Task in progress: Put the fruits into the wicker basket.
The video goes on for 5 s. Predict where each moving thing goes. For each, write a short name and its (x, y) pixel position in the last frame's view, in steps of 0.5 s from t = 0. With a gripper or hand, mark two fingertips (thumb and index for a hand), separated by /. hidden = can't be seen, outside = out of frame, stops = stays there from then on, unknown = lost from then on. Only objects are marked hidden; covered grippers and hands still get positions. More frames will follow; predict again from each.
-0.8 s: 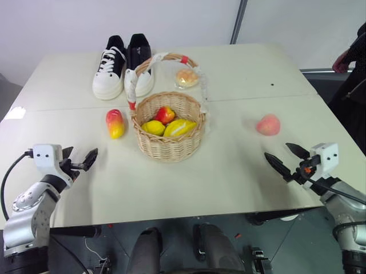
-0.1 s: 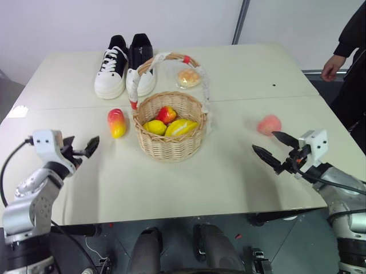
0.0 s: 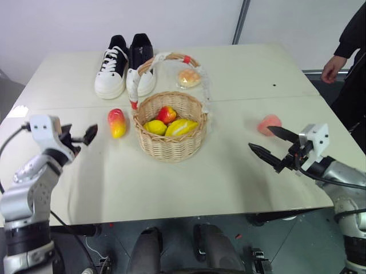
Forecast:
red and yellow mango: (116, 123) (116, 123) (116, 123) (79, 117) (161, 107) (167, 118) (168, 121) stops
pink peach: (269, 125) hidden hidden hidden hidden (269, 125) (276, 126) (223, 118) (171, 109) (186, 112) (188, 112)
left gripper: (71, 124)/(97, 124) (101, 111)/(121, 112) (108, 120)/(124, 123) (69, 117)/(89, 118) (150, 103)/(169, 118) (168, 96)/(186, 117) (182, 114)/(198, 141) (153, 116)/(171, 139) (124, 119)/(144, 138) (129, 115)/(149, 135) (134, 112)/(154, 132)
right gripper: (267, 127)/(248, 143) (216, 117)/(205, 149) (210, 114)/(200, 148) (211, 112)/(200, 146) (225, 111)/(212, 136) (261, 108)/(240, 124) (281, 120)/(262, 126) (229, 108)/(209, 121) (178, 96)/(156, 117) (203, 94)/(183, 113) (211, 94)/(200, 98)
human hand: (331, 80)/(324, 82) (347, 98)/(340, 100) (357, 116)/(351, 119) (361, 126)/(355, 127) (364, 130)/(359, 132) (365, 113)/(363, 115) outside outside (364, 120)/(359, 122) (364, 115)/(359, 117) (365, 104)/(362, 106)

